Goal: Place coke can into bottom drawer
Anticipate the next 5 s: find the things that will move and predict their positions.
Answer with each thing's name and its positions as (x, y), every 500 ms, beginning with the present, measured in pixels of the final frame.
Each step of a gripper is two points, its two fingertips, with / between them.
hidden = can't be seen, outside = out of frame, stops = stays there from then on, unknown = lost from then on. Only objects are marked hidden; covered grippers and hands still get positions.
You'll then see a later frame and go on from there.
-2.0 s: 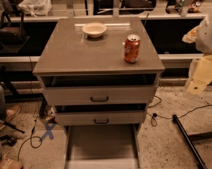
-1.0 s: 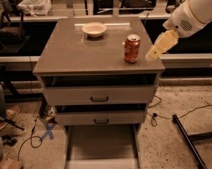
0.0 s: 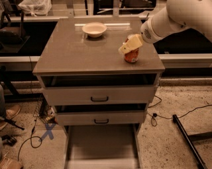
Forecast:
red coke can: (132, 49) (132, 49) (131, 49) (137, 50) (148, 52) (146, 61) (142, 81) (135, 105) (130, 122) (128, 124) (122, 135)
robot gripper: (120, 52)/(124, 44) (122, 50)/(125, 43) (124, 48)/(126, 43) (130, 49)/(134, 44) (141, 53)/(146, 47) (139, 61)/(143, 54) (135, 83)/(138, 75) (129, 107)/(133, 98) (124, 124)/(128, 114) (122, 125)/(126, 116) (115, 137)/(119, 128)

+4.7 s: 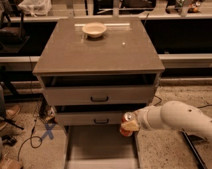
red coke can: (128, 124) (117, 137) (113, 140) (112, 140) (109, 139) (107, 137) (106, 137) (106, 139) (105, 143) (104, 145) (104, 146)
robot gripper: (121, 126)/(125, 117) (112, 139)/(115, 130) (107, 141)/(110, 133) (106, 142)/(109, 133) (104, 142)/(108, 132) (102, 142)/(106, 131) (102, 142)/(106, 130) (102, 144)/(106, 132) (102, 148)/(105, 136) (101, 150)/(104, 137) (101, 151)/(104, 139)

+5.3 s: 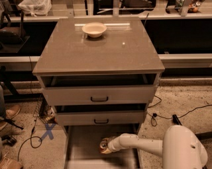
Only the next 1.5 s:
robot gripper: (101, 152)/(103, 140) (103, 156)/(105, 137) (104, 159)/(106, 135) (105, 161)/(107, 133)

